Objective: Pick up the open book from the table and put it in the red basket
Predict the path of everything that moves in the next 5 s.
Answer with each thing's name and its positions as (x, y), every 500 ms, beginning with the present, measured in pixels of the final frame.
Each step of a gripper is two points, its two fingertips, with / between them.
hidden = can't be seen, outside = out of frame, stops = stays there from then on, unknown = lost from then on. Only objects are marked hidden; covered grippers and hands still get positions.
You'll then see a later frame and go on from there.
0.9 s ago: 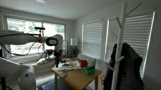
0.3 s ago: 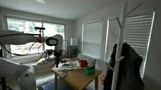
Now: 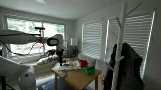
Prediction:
small gray open book: (64, 73) (64, 73) (64, 73) (64, 73) (64, 73) (64, 73) (64, 73) (66, 73) (66, 69) (72, 66) (76, 64)
gripper: (61, 66)/(60, 63) (66, 66)/(67, 64) (67, 67)/(67, 64) (65, 68)/(67, 66) (66, 69)/(68, 68) (65, 70)/(67, 70) (64, 71)/(65, 71) (66, 70)/(66, 70) (67, 64)/(67, 64) (73, 63)/(73, 63) (76, 59)/(77, 59)

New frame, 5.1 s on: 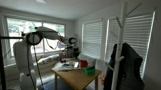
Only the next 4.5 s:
small gray open book: (76, 63) (82, 59) (84, 55) (83, 56) (82, 57) (82, 59) (82, 61) (82, 62) (83, 63) (83, 64)
gripper: (76, 59)/(77, 59) (81, 55)/(81, 55) (85, 52)/(86, 52) (84, 53)/(84, 53) (84, 55)/(84, 54) (83, 58)/(84, 57) (82, 59)/(83, 58) (84, 61)/(84, 61) (83, 62)/(86, 62) (80, 55)/(85, 53)

